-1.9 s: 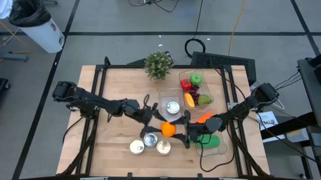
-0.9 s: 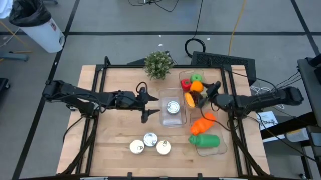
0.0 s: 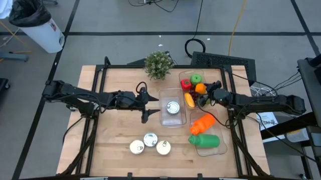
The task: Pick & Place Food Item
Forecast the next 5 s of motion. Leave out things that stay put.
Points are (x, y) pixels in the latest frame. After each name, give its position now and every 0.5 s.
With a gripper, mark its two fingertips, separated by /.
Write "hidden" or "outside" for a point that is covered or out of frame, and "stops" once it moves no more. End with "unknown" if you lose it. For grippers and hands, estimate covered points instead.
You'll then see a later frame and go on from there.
silver tin can: (150, 140) (150, 140) (150, 140) (150, 132) (147, 124) (142, 119) (147, 125) (146, 126) (145, 121) (144, 118) (144, 118)
robot's left gripper: (159, 100)/(161, 109) (155, 113)/(155, 122) (150, 129)/(150, 138) (147, 120)/(149, 126) (139, 114)/(142, 118) (134, 114)/(135, 115) (137, 118)/(137, 118) (143, 121)/(143, 121) (145, 113)/(145, 113) (139, 111)/(140, 114) (135, 108)/(140, 116)
robot's right gripper: (196, 91)/(203, 84) (193, 95)/(198, 86) (193, 106)/(196, 94) stops

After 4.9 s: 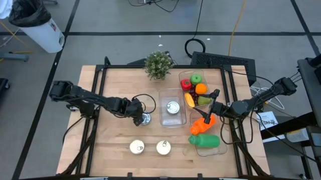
robot's left gripper: (135, 109)/(141, 116) (131, 105)/(136, 112) (129, 108)/(134, 114) (135, 112)/(137, 119) (135, 105)/(138, 112) (132, 103)/(135, 109) (138, 103)/(141, 109) (144, 110)/(145, 118) (152, 109)/(150, 118) (151, 111)/(146, 119) (153, 110)/(148, 117)

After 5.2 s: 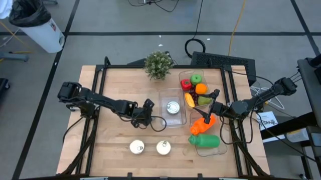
silver tin can: (147, 116) (153, 107) (165, 107) (169, 108) (172, 109) (173, 109) (175, 108) (173, 107) (174, 105) (175, 101) (175, 100)
robot's left gripper: (153, 111)/(148, 117) (152, 105)/(151, 108) (163, 107)/(161, 108) (170, 109)/(169, 110) (170, 109)/(168, 110) (164, 111)/(163, 125) (161, 107)/(161, 116) (159, 99)/(160, 109) stops
robot's right gripper: (193, 107)/(197, 95) (193, 105)/(197, 94) (184, 107)/(182, 100) (180, 109)/(175, 105) (175, 112)/(172, 109) (172, 101)/(171, 99) (174, 104)/(176, 100) (170, 108)/(172, 105) (170, 109)/(172, 102) (171, 103)/(174, 95) (173, 107)/(175, 99)

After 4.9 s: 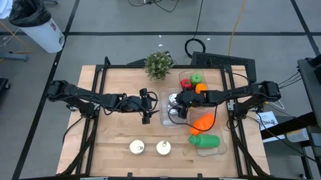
silver tin can: (175, 100) (175, 100) (175, 100) (175, 104) (175, 108) (176, 111) (177, 113) (178, 114) (176, 111) (174, 107) (172, 103)
silver pull-tab can: (174, 109) (174, 109) (174, 109) (174, 111) (175, 113) (176, 115) (177, 116) (178, 117) (176, 114) (174, 110) (172, 107)
clear rectangular plastic tray: (173, 107) (173, 107) (173, 107) (174, 109) (175, 112) (176, 114) (176, 114) (177, 114) (175, 111) (173, 108) (172, 105)
robot's right gripper: (172, 107)/(174, 99) (174, 107)/(175, 100) (174, 104)/(174, 103) (175, 104)/(175, 104) (175, 111)/(175, 111) (178, 116)/(178, 116) (179, 119)/(178, 118) (176, 121)/(175, 117) (178, 123)/(178, 123) (177, 123)/(177, 123) (172, 110)/(172, 110)

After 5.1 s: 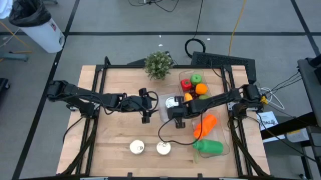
silver tin can: (172, 103) (175, 107) stops
blue can with pale gold lid: (137, 147) (137, 147) (137, 147) (137, 147) (137, 147) (137, 147) (137, 147) (137, 146) (136, 145) (136, 144) (135, 138)
transparent plastic container: (211, 134) (211, 134) (211, 134) (210, 134) (208, 132) (207, 130) stops
orange bottle: (205, 127) (205, 127) (205, 127) (205, 126) (203, 124) (202, 122) (200, 120) stops
green bottle: (208, 146) (208, 146) (208, 146) (208, 146) (206, 144) (205, 142) (203, 140) stops
robot's left gripper: (158, 100)/(159, 109) (158, 100)/(159, 110) (158, 100)/(159, 110) (157, 100)/(159, 110) (157, 100)/(159, 110) (156, 101)/(158, 110) (143, 116)/(145, 124) (136, 135)/(138, 144) (131, 133)/(134, 143) (133, 129)/(135, 140) (134, 123)/(136, 133)
robot's right gripper: (174, 112)/(174, 112) (183, 121)/(183, 121) (185, 118)/(185, 118) (195, 122)/(195, 122) (189, 115)/(189, 115) (187, 111)/(187, 111) (186, 122)/(185, 118) (189, 144)/(185, 136) stops

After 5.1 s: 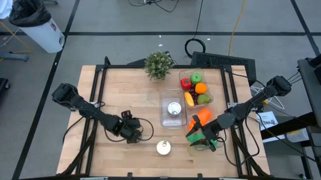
blue can with pale gold lid: (135, 136) (137, 132) (139, 122) (141, 113) (138, 106) (129, 103) (134, 120) (133, 123) (130, 121) (130, 121) (129, 112)
robot's left gripper: (133, 121)/(135, 131) (133, 118)/(135, 127) (135, 111)/(136, 119) (135, 106)/(136, 112) (134, 99)/(137, 104) (118, 94)/(123, 99) (128, 113)/(131, 117) (128, 113)/(130, 118) (119, 105)/(123, 111) (129, 109)/(130, 115) (127, 101)/(129, 107)

